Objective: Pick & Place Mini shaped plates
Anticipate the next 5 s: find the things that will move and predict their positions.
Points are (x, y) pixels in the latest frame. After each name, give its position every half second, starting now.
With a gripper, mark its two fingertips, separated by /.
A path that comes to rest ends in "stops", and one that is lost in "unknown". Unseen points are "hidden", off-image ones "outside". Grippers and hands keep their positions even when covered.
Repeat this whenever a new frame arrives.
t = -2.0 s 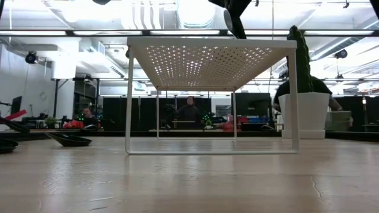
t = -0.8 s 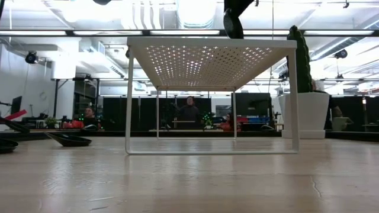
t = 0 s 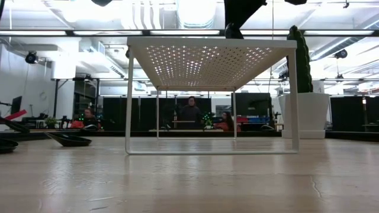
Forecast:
black rounded mini plate: (3, 146) (3, 146) (3, 146) (3, 146) (3, 146) (3, 146) (3, 146) (3, 146) (3, 146) (4, 146) (9, 142)
robot's left gripper: outside outside outside outside (108, 6)/outside (43, 77)/(30, 74) (27, 105)/(13, 107) (35, 113)/(21, 118) (33, 128)/(17, 133) (31, 131)/(22, 134) (25, 132)/(25, 132)
robot's right gripper: (229, 35)/(229, 35) (232, 38)/(227, 35) (228, 18)/(228, 17) outside outside outside outside outside outside outside outside

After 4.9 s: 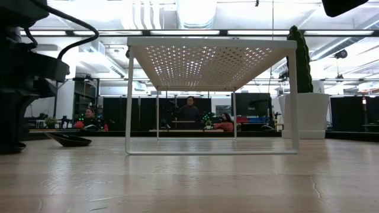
black rounded mini plate: (7, 147) (19, 118) hidden hidden hidden hidden hidden hidden hidden hidden hidden
robot's left gripper: (25, 134)/(25, 134) (43, 103)/(43, 103) (105, 12)/(105, 12) outside outside outside outside outside outside outside outside

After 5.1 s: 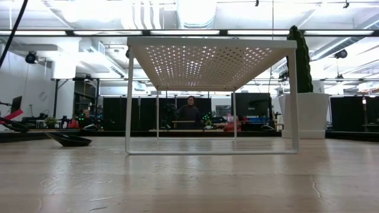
black rounded mini plate: hidden hidden hidden hidden hidden hidden (235, 9) (234, 24) (232, 35) (232, 37) hidden
robot's right gripper: outside outside outside outside outside outside outside (242, 23)/(242, 23) (235, 33)/(235, 33) (237, 39)/(237, 38) (240, 41)/(236, 38)

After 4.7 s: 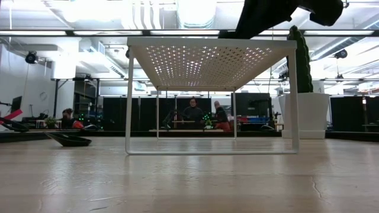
black teardrop mini plate: (69, 140) (69, 140) (69, 140) (69, 140) (69, 140) (69, 140) (69, 140) (69, 139) (73, 140) (74, 140) (82, 118)
robot's left gripper: outside outside outside outside (86, 76)/(84, 74) (81, 105)/(81, 107) (85, 119)/(83, 122) (84, 123)/(81, 125) (88, 121)/(86, 123) (86, 128)/(85, 130) (87, 118)/(87, 118)
robot's right gripper: (239, 40)/(237, 39) (241, 41)/(235, 37) (240, 27)/(234, 23) (241, 15)/(236, 13) (246, 5)/(243, 4) (243, 7)/(240, 6) (244, 14)/(241, 13) stops

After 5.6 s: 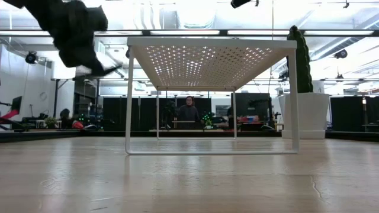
robot's left gripper: (103, 59)/(103, 59) outside outside outside outside outside outside outside outside outside outside
robot's right gripper: (237, 6)/(235, 7) outside outside outside outside outside outside outside outside outside outside

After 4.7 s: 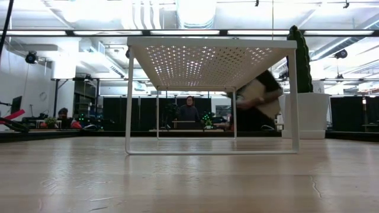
robot's left gripper: outside outside outside outside outside outside outside (100, 1)/(100, 1) (91, 8)/(91, 8) (90, 24)/(90, 24) (82, 28)/(82, 28)
robot's right gripper: outside outside (235, 11)/(235, 11) (229, 21)/(229, 21) outside outside outside outside (293, 8)/(293, 8) (304, 27)/(304, 27) (313, 40)/(313, 40)

